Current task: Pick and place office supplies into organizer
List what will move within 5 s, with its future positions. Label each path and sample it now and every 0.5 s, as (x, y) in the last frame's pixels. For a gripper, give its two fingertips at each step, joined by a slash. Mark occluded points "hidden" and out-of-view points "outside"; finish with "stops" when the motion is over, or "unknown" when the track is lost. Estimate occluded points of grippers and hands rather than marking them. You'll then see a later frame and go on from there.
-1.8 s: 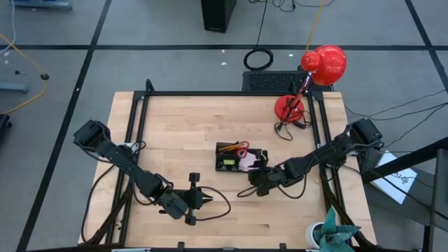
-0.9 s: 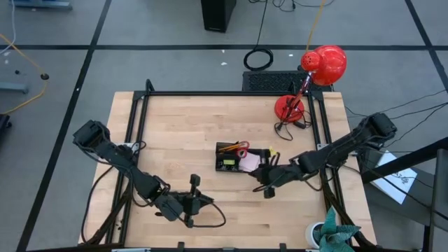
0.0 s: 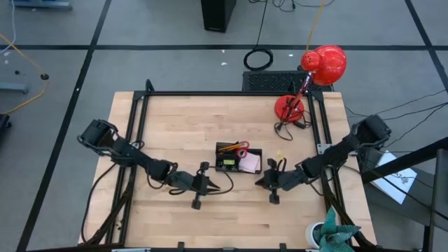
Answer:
robot's left gripper: (221, 189)/(220, 190) (220, 189)/(220, 190) (220, 189)/(220, 190) (223, 189)/(223, 191) (204, 176)/(203, 176) (194, 163)/(194, 163) (194, 164)/(194, 164) (188, 166)/(188, 166) (182, 157)/(182, 157) stops
robot's right gripper: (255, 185)/(255, 185) (255, 175)/(255, 175) (255, 172)/(255, 172) (249, 178)/(249, 178) (260, 160)/(260, 160) (271, 156)/(271, 156) (275, 154)/(275, 154) (278, 156)/(278, 156) (282, 155)/(282, 155) (283, 155)/(283, 155) (283, 162)/(283, 162)

